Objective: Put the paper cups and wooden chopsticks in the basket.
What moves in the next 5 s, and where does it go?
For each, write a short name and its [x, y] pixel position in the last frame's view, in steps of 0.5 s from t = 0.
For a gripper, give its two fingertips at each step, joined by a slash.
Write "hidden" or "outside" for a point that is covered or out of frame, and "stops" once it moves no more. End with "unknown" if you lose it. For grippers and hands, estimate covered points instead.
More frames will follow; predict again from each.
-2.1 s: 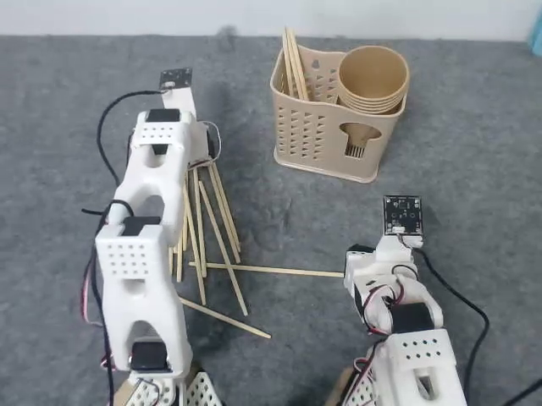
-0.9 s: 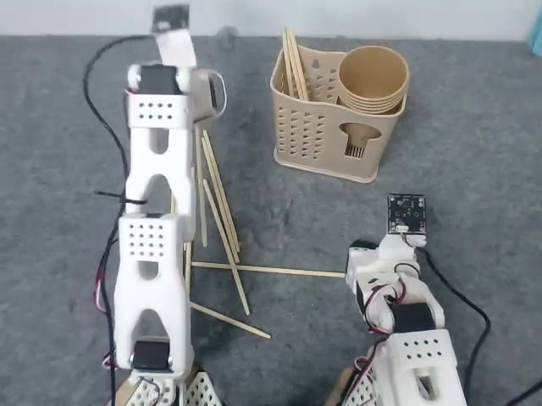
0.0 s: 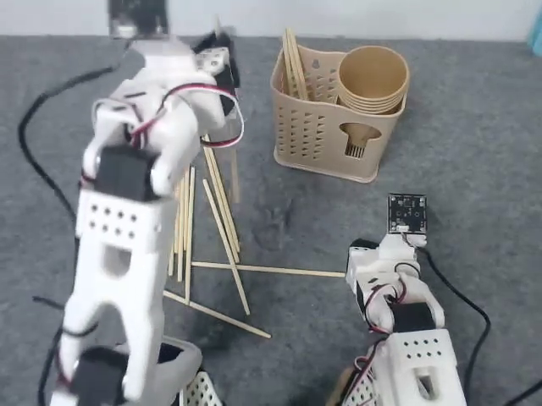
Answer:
wooden chopstick: [227, 110] [257, 77] [288, 44] [289, 59] [289, 74] [290, 86] stops
left gripper: [216, 32]/[224, 31] [240, 16]/[248, 16] [263, 0]/[272, 0] [253, 14]/[268, 14] [243, 29]/[263, 28] [219, 62]/[244, 60] [152, 152]/[177, 148] [150, 177]/[173, 172] [153, 173]/[174, 168] [155, 169]/[175, 165] [156, 166]/[173, 163]

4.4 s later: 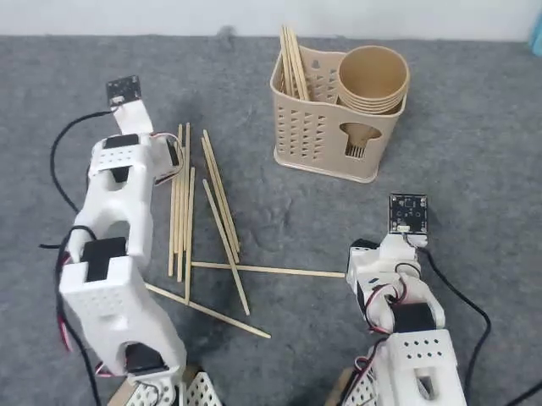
wooden chopstick: [178, 189] [175, 188] [173, 188] [168, 188] [156, 189] [158, 189] [158, 187] [159, 187] [159, 185] [161, 176] [162, 167]
wooden chopstick: [173, 209] [171, 209] [169, 209] [165, 210] [157, 211] [157, 211] [158, 211] [157, 211] [157, 212] [156, 215] [156, 217]
left gripper: [155, 169]/[175, 165] [156, 167]/[174, 163] [157, 164]/[172, 162] [154, 162]/[166, 160] [139, 159]/[151, 155] [140, 154]/[157, 150] [139, 150]/[157, 146] [130, 141]/[147, 137] [140, 148]/[151, 146] [143, 136]/[152, 134] [147, 124]/[153, 123]

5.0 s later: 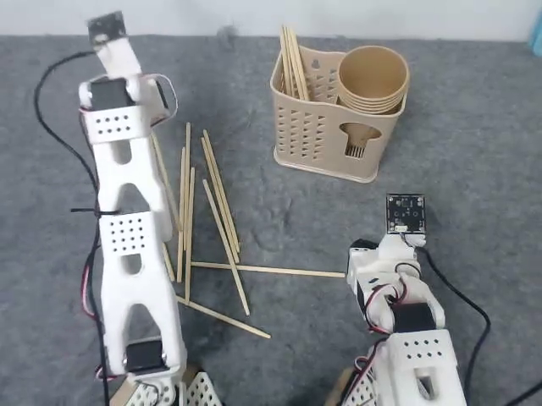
wooden chopstick: [162, 167] [142, 169] [123, 171] [180, 108] [248, 48] [281, 43] [288, 59] [290, 68] [292, 77] [293, 85] [293, 85]
left gripper: [147, 124]/[153, 123] [128, 115]/[135, 113] [109, 106]/[118, 104] [165, 48]/[174, 47] [201, 0]/[212, 0] [243, 0]/[253, 0] [257, 4]/[268, 4] [229, 24]/[251, 23] [201, 45]/[234, 43] [168, 80]/[208, 75] [113, 174]/[146, 160]
right gripper: [355, 248]/[363, 245] [355, 248]/[363, 245] [355, 248]/[363, 245] [355, 248]/[363, 245] [355, 248]/[363, 245] [355, 248]/[363, 245] [355, 248]/[363, 245] [355, 248]/[363, 245] [354, 248]/[363, 245] [348, 248]/[357, 245] [319, 247]/[327, 243]

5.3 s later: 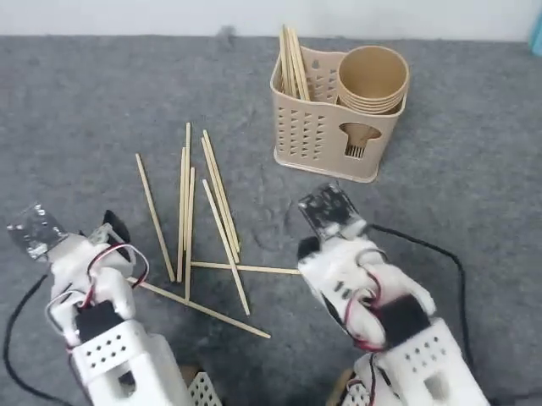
wooden chopstick: [222, 190] [222, 190] [222, 190] [221, 189] [221, 187] [220, 186] [230, 197] [249, 191] [268, 169] [288, 147] [306, 81]
left gripper: [80, 231]/[108, 211] [79, 227]/[104, 211] [76, 227]/[98, 213] stops
right gripper: [302, 247]/[309, 242] [247, 211]/[258, 204] [217, 189]/[231, 181] [212, 182]/[225, 175] [214, 179]/[223, 175] [215, 178]/[221, 175] [219, 176]/[226, 173] [236, 162]/[244, 159] [259, 141]/[267, 138] [281, 120]/[290, 118] [307, 49]/[317, 48]

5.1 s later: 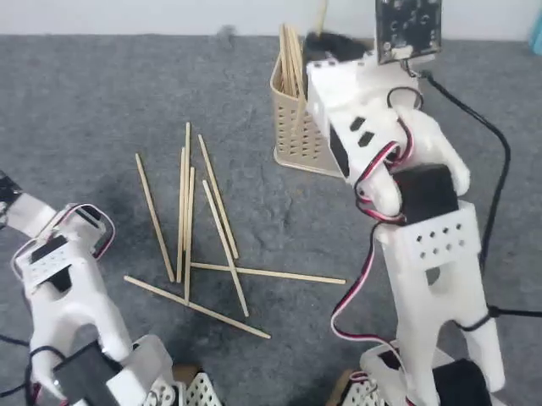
wooden chopstick: [156, 217] [156, 217] [156, 217] [156, 217] [156, 217] [156, 217] [156, 217] [156, 217] [153, 212] [150, 205] [164, 176]
wooden chopstick: [309, 68] [322, 19] [325, 45] [329, 72] [332, 93] stops
left gripper: [78, 228]/[99, 214] [78, 228]/[99, 214] [78, 228]/[99, 214] [78, 228]/[99, 214] [79, 226]/[101, 213] [89, 213]/[112, 201] [112, 178]/[134, 167] [122, 173]/[142, 164] [125, 164]/[140, 158] [126, 155]/[136, 151] [141, 129]/[148, 127]
right gripper: [313, 35]/[322, 35] [333, 0]/[342, 0] [334, 20]/[346, 20] [335, 40]/[351, 40] [340, 86]/[358, 86] [358, 217]/[376, 215] [359, 264]/[374, 263] stops

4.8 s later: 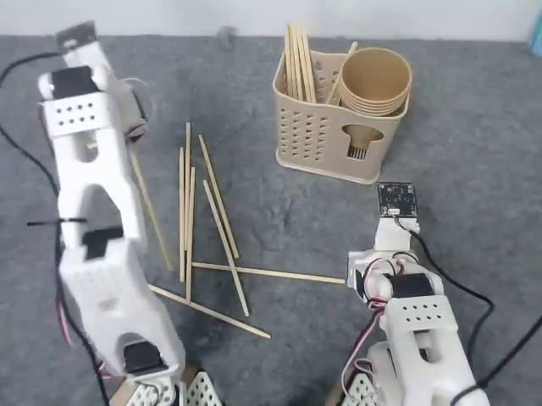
wooden chopstick: [148, 201] [188, 138] [227, 74] [267, 10] [290, 54] [297, 85] stops
left gripper: [127, 149]/[134, 146] [162, 99]/[170, 98] [198, 50]/[207, 49] [233, 0]/[243, 0] [267, 8]/[275, 8] [285, 47]/[293, 46] [271, 38]/[315, 40] [146, 110]/[178, 103] [152, 126]/[181, 121] [159, 142]/[184, 138] [163, 152]/[185, 149]

